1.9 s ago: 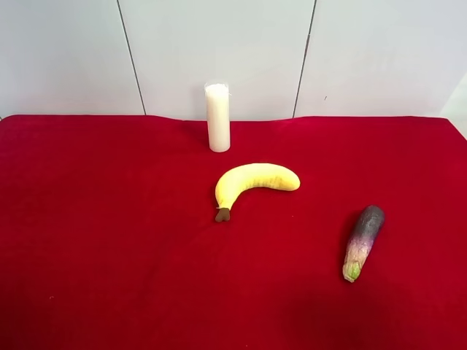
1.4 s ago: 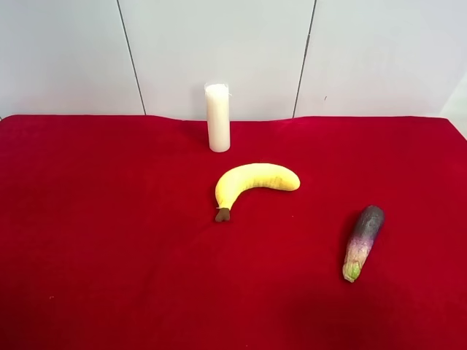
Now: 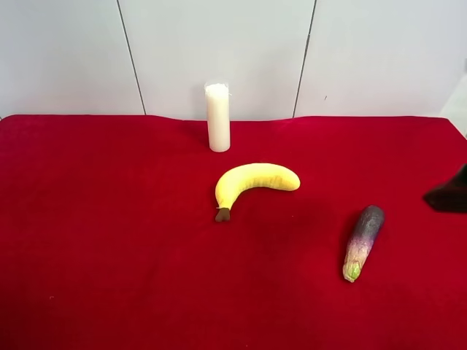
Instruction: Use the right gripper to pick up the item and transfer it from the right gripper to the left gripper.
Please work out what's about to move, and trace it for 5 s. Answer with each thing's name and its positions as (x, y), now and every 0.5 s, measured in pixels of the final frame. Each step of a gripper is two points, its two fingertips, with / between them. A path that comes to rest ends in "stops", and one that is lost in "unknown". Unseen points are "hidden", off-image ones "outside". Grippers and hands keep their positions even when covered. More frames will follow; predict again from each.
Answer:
purple eggplant: (364, 242) (364, 242) (364, 242) (364, 242) (364, 242) (364, 242) (364, 242) (364, 242) (364, 242) (361, 241) (354, 236)
right gripper: (424, 198)/(466, 137) (432, 213)/(446, 150) (436, 224)/(427, 162) (431, 229)/(404, 173) (425, 233)/(380, 184) (412, 236)/(362, 195) (396, 238)/(349, 203) (387, 239)/(345, 207) (386, 241)/(346, 212) (379, 240)/(351, 219) (370, 231)/(355, 218)

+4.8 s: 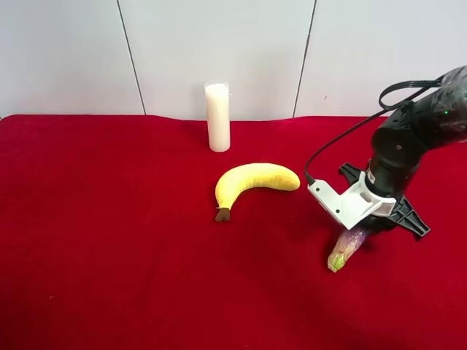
purple eggplant: (355, 238) (351, 230) (325, 196) (296, 155) (268, 130) (246, 115) (241, 110) stops
right gripper: (371, 233)/(355, 220) (368, 224)/(353, 212) (345, 202)/(337, 185) (316, 180)/(313, 158) (287, 164)/(288, 139) (264, 152)/(267, 125) (259, 148)/(262, 121) stops

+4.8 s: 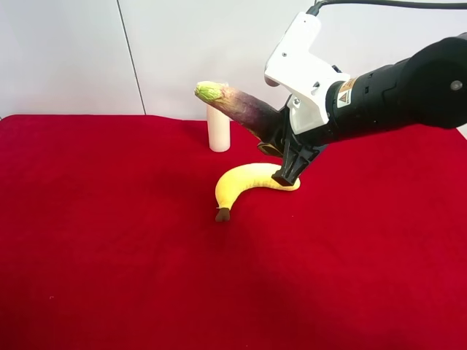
left gripper: outside (4, 68)/(0, 93) (65, 62)/(26, 90) (97, 61)/(73, 85) (184, 77)/(155, 94) (251, 90)/(219, 102) (250, 95)/(223, 102) (241, 96)/(222, 99) (233, 95)/(221, 97) stops

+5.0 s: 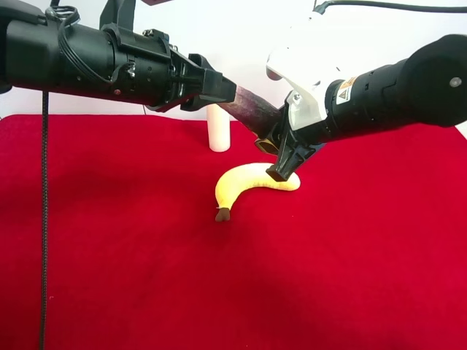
purple eggplant: (239, 104) (239, 104) (238, 107) (237, 110) (237, 110) (235, 109) (232, 109) (229, 104) (219, 92) (209, 80) (123, 111)
left gripper: (235, 93)/(223, 95) (235, 93)/(223, 95) (235, 94)/(222, 96) (235, 95)/(222, 97) (235, 95)/(222, 98) (232, 93)/(220, 96) (229, 90)/(217, 94) (224, 86)/(213, 90) (214, 75)/(202, 80) (203, 64)/(192, 69) (120, 91)/(109, 96)
right gripper: (255, 143)/(260, 117) (254, 143)/(260, 117) (249, 146)/(260, 122) (243, 150)/(259, 127) (241, 150)/(259, 128) (245, 148)/(262, 129) (266, 130)/(280, 126) (294, 106)/(306, 117) outside outside outside

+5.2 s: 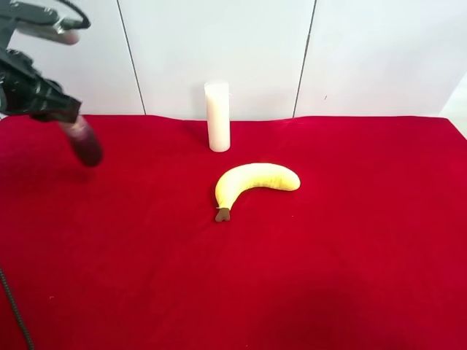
purple eggplant: (77, 133) (61, 165) (64, 182) (76, 195) (86, 205) (88, 215) (91, 221) (99, 217) stops
left gripper: (78, 112)/(67, 117) (68, 144)/(55, 147) (67, 159)/(54, 160) (77, 170)/(63, 169) (89, 177)/(75, 177) (95, 186)/(80, 186) (103, 192)/(82, 191) (115, 192)/(72, 186) (107, 187)/(59, 181) (68, 179)/(28, 174) (33, 171)/(0, 168)

